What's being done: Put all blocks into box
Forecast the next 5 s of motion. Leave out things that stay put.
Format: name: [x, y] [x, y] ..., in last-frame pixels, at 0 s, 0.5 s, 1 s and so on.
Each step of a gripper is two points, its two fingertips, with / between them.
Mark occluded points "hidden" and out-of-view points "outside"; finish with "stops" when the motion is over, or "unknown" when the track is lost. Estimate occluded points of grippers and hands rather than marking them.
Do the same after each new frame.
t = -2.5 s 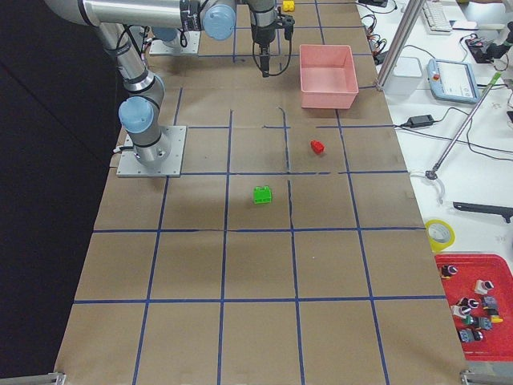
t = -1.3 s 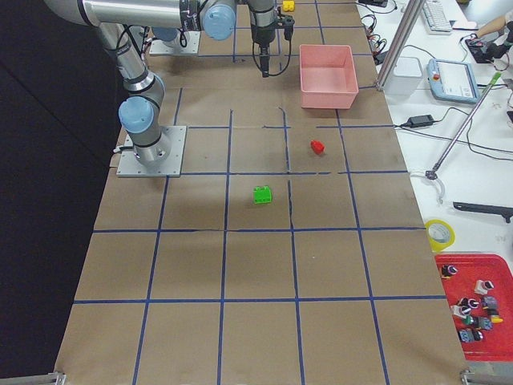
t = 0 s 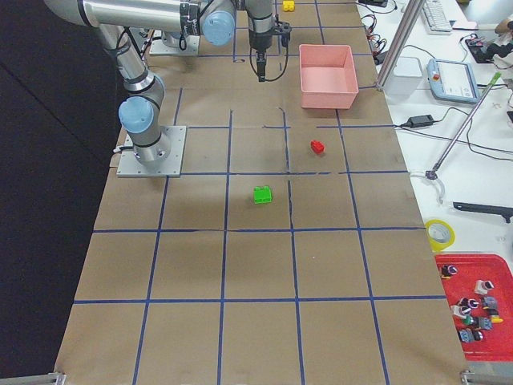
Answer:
green block: [262, 195] [262, 195] [262, 195] [262, 195] [262, 195] [262, 195] [262, 195] [263, 195] [263, 196] [268, 186] [285, 148]
robot's left gripper: outside outside outside outside/[274, 5] [272, 8]/[277, 16] [270, 15]/[275, 22] [268, 18]/[273, 25] [267, 18]/[271, 25] [268, 20]/[271, 25] [268, 20]/[271, 25] [274, 1]/[278, 5]
robot's right gripper: [262, 66]/[262, 82] [264, 74]/[266, 90] [264, 117]/[267, 137] [271, 153]/[273, 175] [267, 171]/[269, 191] [261, 180]/[263, 200] [262, 185]/[264, 205] [262, 186]/[264, 207] [262, 189]/[263, 205] [265, 190]/[266, 203] [277, 166]/[279, 180]

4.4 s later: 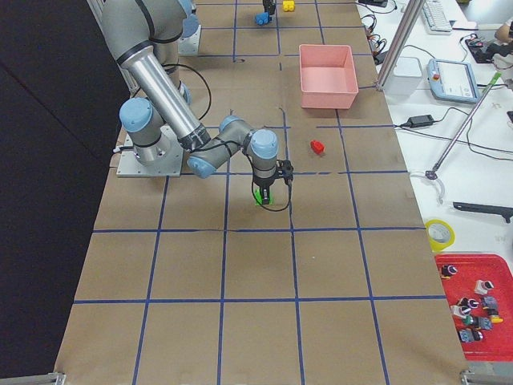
green block: [264, 197] [280, 159] [297, 121] hidden hidden hidden hidden hidden hidden hidden hidden
blue block: [264, 18] hidden hidden hidden hidden hidden [324, 6] [327, 19] hidden hidden hidden
robot's left gripper: [268, 21]/[271, 25] [272, 10]/[275, 14] outside outside outside outside [332, 8]/[331, 15] [335, 33]/[337, 40] [331, 48]/[333, 56] [332, 34]/[335, 45] outside/[330, 1]
robot's right gripper: [263, 191]/[264, 204] [271, 177]/[272, 191] [298, 118]/[303, 132] [301, 60]/[308, 73] [318, 52]/[325, 64] [317, 52]/[327, 68] [316, 57]/[327, 75] [320, 87]/[331, 104] [319, 109]/[321, 126] [318, 118]/[312, 134] [321, 129]/[311, 142]

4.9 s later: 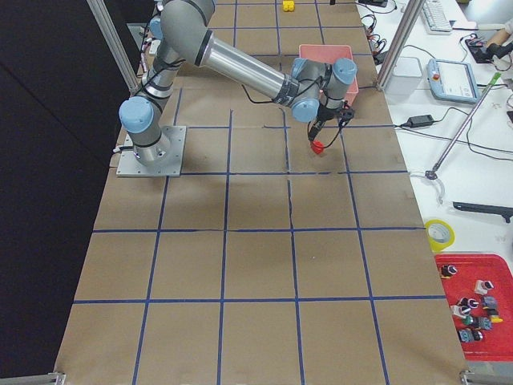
red block: [317, 147] [318, 147] [318, 147] [317, 145] [316, 141] [315, 137] [323, 104] [339, 80] [337, 71] [334, 68] [335, 77]
robot's left gripper: [330, 3]/[333, 12] outside outside outside outside/[291, 1] [293, 5]/[295, 11] [291, 7]/[292, 14] [289, 7]/[290, 14] [290, 8]/[290, 12] [290, 8]/[291, 11] [291, 5]/[292, 8]
robot's right gripper: [321, 127]/[311, 140] [323, 133]/[313, 146] [323, 139]/[313, 151] [319, 143]/[309, 155] [317, 147]/[311, 154] [313, 138]/[309, 143] [318, 105]/[316, 111] [338, 74]/[339, 81] [337, 63]/[339, 69] [331, 52]/[335, 68] [328, 51]/[331, 68]

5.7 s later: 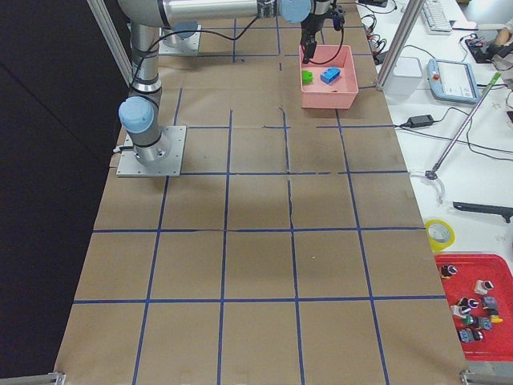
yellow block: hidden hidden hidden [329, 33] [322, 47] [315, 61] [312, 66] stops
robot's left gripper: outside outside [324, 8]/[326, 10] [329, 36]/[332, 39] [328, 56]/[333, 60] [326, 38]/[334, 46] [311, 6]/[315, 16] outside outside stops
robot's right gripper: [304, 47]/[306, 64] [271, 50]/[272, 66] [256, 53]/[256, 69] [254, 54]/[254, 70] [255, 54]/[255, 70] [256, 54]/[255, 70] [256, 53]/[256, 70] [257, 52]/[257, 68] [257, 52]/[257, 68] [257, 57]/[257, 72] [259, 69]/[257, 85]

